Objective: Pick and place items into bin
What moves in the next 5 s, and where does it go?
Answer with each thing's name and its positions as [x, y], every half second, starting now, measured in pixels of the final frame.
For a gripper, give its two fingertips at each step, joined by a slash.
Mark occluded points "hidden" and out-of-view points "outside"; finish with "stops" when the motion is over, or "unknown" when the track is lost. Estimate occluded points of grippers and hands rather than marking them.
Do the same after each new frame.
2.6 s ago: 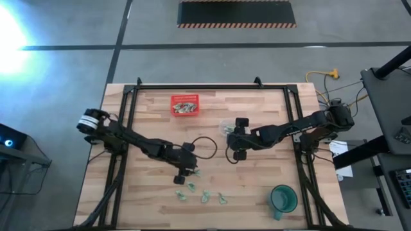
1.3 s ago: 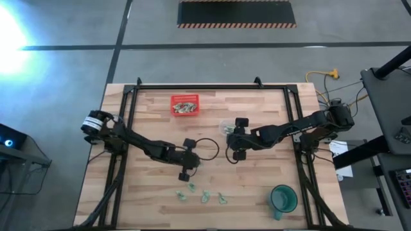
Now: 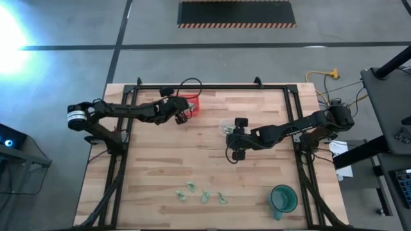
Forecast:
green wrapped candy: [222, 199] [222, 199] [222, 199] [222, 199] [222, 199] [222, 199] [222, 199] [222, 199] [221, 193] [221, 166] [223, 142]
robot's left gripper: [181, 99]/[181, 99] [182, 100]/[182, 101] [182, 99]/[184, 104] [177, 121]/[179, 126] [179, 133]/[181, 139] stops
robot's right gripper: [229, 138]/[230, 135] [229, 138]/[229, 135] [229, 138]/[229, 135] [218, 154]/[217, 152] [218, 182]/[217, 180] [221, 192]/[220, 188] [223, 197]/[221, 191] [222, 199]/[219, 193] [220, 195]/[220, 195] [219, 185]/[219, 185] [225, 135]/[225, 135]

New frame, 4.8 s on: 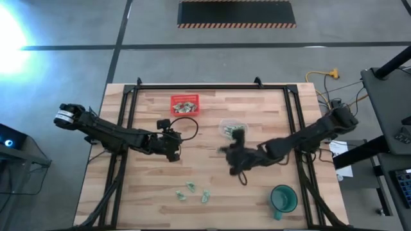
green wrapped candy: [220, 150] [227, 130] stops
green wrapped candy: [191, 187] [191, 187] [191, 187] [191, 187] [191, 187] [191, 187] [191, 187] [191, 183] [188, 161] [185, 139] [186, 118]
robot's left gripper: [181, 133]/[182, 139] [181, 133]/[182, 139] [181, 134]/[182, 139] [183, 144]/[184, 150] [189, 170]/[188, 176] [192, 177]/[190, 183] [192, 181]/[190, 187] [192, 182]/[190, 187] [190, 184]/[190, 185] [192, 150]/[192, 150] [179, 109]/[179, 109]
robot's right gripper: [221, 149]/[221, 149] [229, 127]/[229, 127] [234, 124]/[234, 124] [232, 126]/[234, 121] [230, 134]/[231, 129] [229, 135]/[230, 131] stops

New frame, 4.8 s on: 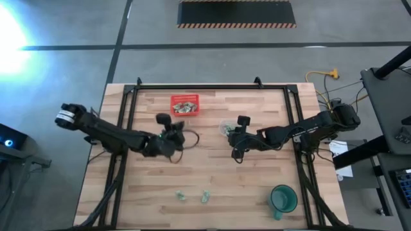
green wrapped candy: [184, 126] [189, 107] stops
robot's left gripper: [183, 122]/[183, 122] [180, 103]/[180, 103] [181, 103]/[181, 103] [181, 100]/[183, 104] [177, 113]/[179, 118] [175, 133]/[176, 138] [174, 136]/[175, 141] stops
robot's right gripper: [228, 134]/[228, 131] [227, 134]/[228, 132] [227, 134]/[228, 132] [227, 137]/[227, 135] [216, 167]/[215, 164] [208, 182]/[205, 178] [207, 195]/[202, 188] [209, 197]/[203, 191] [209, 198]/[204, 191] [208, 197]/[204, 192] [206, 194]/[206, 194]

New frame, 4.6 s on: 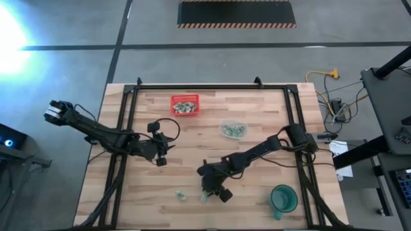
green wrapped candy: [204, 196] [204, 195] hidden hidden hidden hidden hidden [232, 128] hidden [231, 129] [231, 129]
robot's left gripper: [173, 139]/[174, 144] [173, 139]/[174, 144] [173, 139]/[174, 144] [173, 139]/[174, 144] [173, 140]/[174, 144] [173, 140]/[174, 144] [173, 140]/[174, 144] [173, 141]/[174, 146] [174, 145]/[175, 150] [172, 164]/[172, 169] [180, 187]/[179, 192]
robot's right gripper: [208, 197]/[204, 192] [206, 194]/[206, 194] [208, 180]/[208, 180] [215, 156]/[215, 156] [219, 145]/[219, 145] [229, 131]/[229, 131] [237, 126]/[237, 126] [236, 128]/[237, 125] [239, 125]/[240, 121] [243, 130]/[244, 127] [243, 135]/[244, 132]

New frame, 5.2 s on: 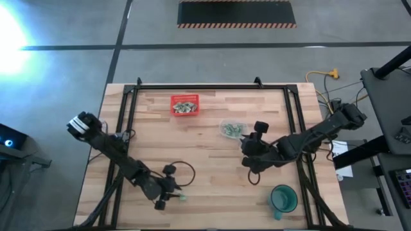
green wrapped candy: [181, 196] [181, 196] [181, 196] [181, 195] [186, 181] [189, 142] [189, 111] [187, 104] stops
robot's left gripper: [181, 191]/[180, 196] [181, 191]/[180, 197] [181, 192]/[180, 198] [181, 193]/[180, 197] [186, 184]/[185, 185] [189, 141]/[189, 141] [185, 109]/[185, 109] [183, 101]/[183, 101] [181, 101]/[183, 102] [183, 97]/[186, 101] [187, 101]/[189, 105]

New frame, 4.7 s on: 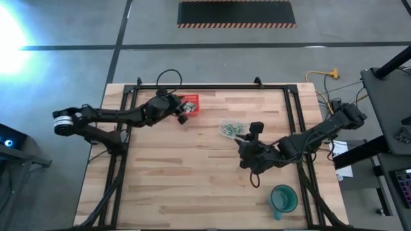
robot's left gripper: [183, 96]/[186, 100] [184, 101]/[186, 105] [177, 108]/[179, 112] [171, 114]/[172, 118] [167, 116]/[169, 120] [162, 118]/[163, 123] [160, 120]/[162, 124] [160, 120]/[161, 124] [160, 121]/[162, 125] [161, 123]/[163, 127] [164, 128]/[165, 132]
robot's right gripper: [236, 138]/[237, 135] [240, 135]/[241, 132] [246, 129]/[246, 126] [247, 127]/[247, 124] [251, 127]/[251, 124] [259, 127]/[259, 124] [263, 128]/[263, 125] [263, 129]/[263, 126] [261, 131]/[261, 128] [259, 136]/[259, 133] [259, 137]/[259, 134]

